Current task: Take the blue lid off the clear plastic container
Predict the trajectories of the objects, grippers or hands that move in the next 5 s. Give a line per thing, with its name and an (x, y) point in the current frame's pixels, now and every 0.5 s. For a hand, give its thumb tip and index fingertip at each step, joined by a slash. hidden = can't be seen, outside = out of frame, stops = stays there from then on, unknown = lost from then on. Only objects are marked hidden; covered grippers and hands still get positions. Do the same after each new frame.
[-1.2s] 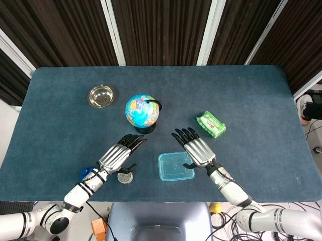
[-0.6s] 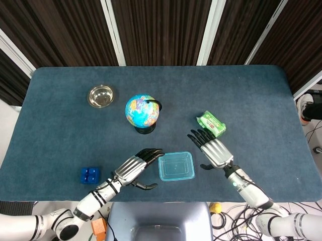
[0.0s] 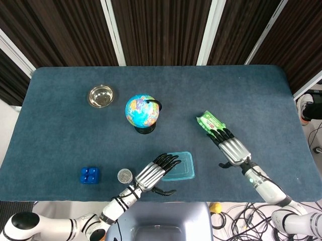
left robot hand: (176, 191)/(181, 161) (175, 184)/(179, 155) (175, 182)/(181, 154) (174, 183)/(182, 159) (173, 185)/(180, 161) (171, 186)/(178, 161) (170, 185)/(178, 161) stops
right robot hand: (219, 165)/(207, 135) (221, 164)/(210, 133) (221, 162)/(211, 132) (214, 167)/(202, 136) (195, 179)/(183, 158) (188, 184)/(178, 170) (190, 185)/(180, 171) (189, 184)/(180, 170) (188, 183)/(180, 168) (187, 182)/(179, 167) (184, 180)/(177, 165)

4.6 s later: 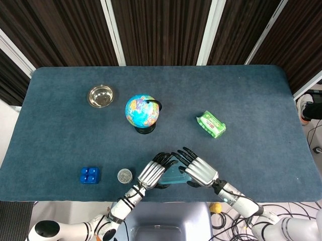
blue plastic lid: (175, 169) (173, 168) (171, 167) (169, 167) (168, 167) (168, 168) (168, 169) (167, 167) (167, 164) (185, 153) (206, 152)
clear plastic container: (175, 169) (173, 169) (171, 168) (170, 168) (169, 169) (168, 169) (168, 170) (167, 169) (164, 168) (166, 170) (167, 171)
left robot hand: (170, 185)/(178, 162) (168, 185)/(177, 162) (166, 184)/(174, 161) (166, 184)/(173, 160) (165, 184)/(173, 161) (165, 184)/(172, 161) (164, 186)/(171, 161) (165, 184)/(169, 156) (162, 177)/(166, 148) (148, 167)/(150, 139) (141, 167)/(144, 140)
right robot hand: (187, 182)/(179, 167) (184, 179)/(176, 164) (181, 178)/(174, 165) (181, 176)/(173, 163) (180, 176)/(170, 165) (179, 177)/(170, 167) (178, 177)/(170, 168) (179, 177)/(170, 168) (180, 176)/(172, 168) (199, 167)/(191, 158) (217, 165)/(203, 146)

